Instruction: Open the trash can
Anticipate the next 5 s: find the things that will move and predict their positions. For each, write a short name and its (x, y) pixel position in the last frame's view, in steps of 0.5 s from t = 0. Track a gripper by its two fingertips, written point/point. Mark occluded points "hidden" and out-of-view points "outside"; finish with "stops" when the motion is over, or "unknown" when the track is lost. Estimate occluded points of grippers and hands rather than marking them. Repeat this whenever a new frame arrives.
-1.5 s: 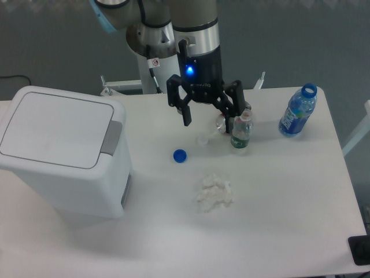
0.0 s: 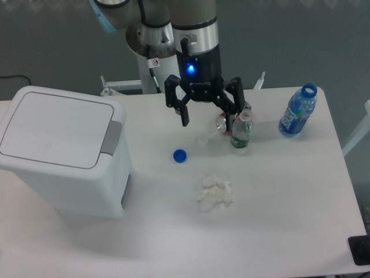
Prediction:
white trash can lid: (56, 130) (56, 130) (56, 130) (56, 130) (56, 130) (56, 130) (56, 130) (56, 130) (38, 115) (16, 101) (9, 100)
gripper: (228, 128)/(187, 124) (227, 129)/(186, 126) (218, 131)/(175, 132) (190, 137)/(146, 135) (173, 142)/(130, 138) (163, 146)/(120, 140) (160, 147)/(118, 141) (160, 150)/(119, 144) (161, 151)/(119, 145) (163, 150)/(120, 144) (182, 147)/(138, 140)

